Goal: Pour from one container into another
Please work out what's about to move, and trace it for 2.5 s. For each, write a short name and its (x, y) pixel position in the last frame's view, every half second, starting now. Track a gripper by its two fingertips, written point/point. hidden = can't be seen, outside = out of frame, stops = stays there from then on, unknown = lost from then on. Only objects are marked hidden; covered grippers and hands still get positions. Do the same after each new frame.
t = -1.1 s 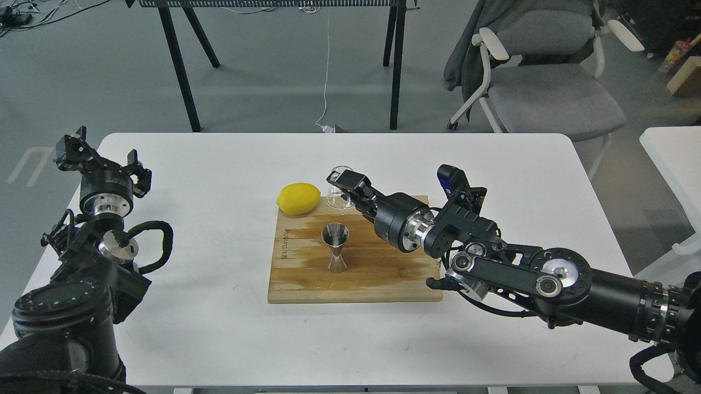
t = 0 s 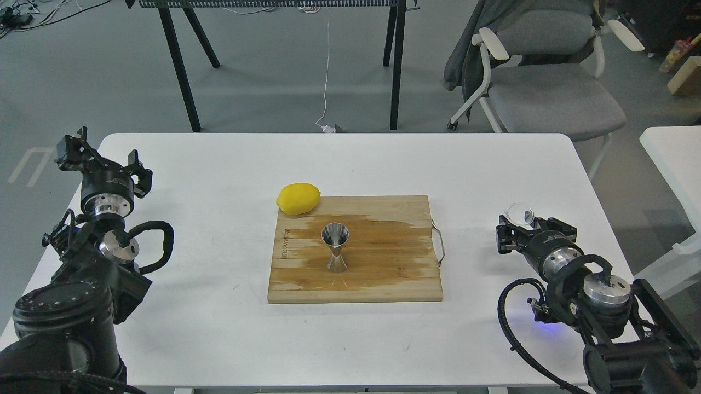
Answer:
small clear glass cup: (519, 220) (520, 234) stops
robot's left gripper: (83, 133)/(129, 154) (82, 133)/(129, 154) (81, 133)/(128, 154) (82, 133)/(128, 154) (81, 136)/(128, 157) (71, 141)/(118, 162)
robot's right gripper: (526, 209)/(505, 212) (529, 233)/(509, 235) (534, 238)/(506, 240) (542, 232)/(500, 235) (560, 203)/(516, 211) (586, 109)/(534, 127)

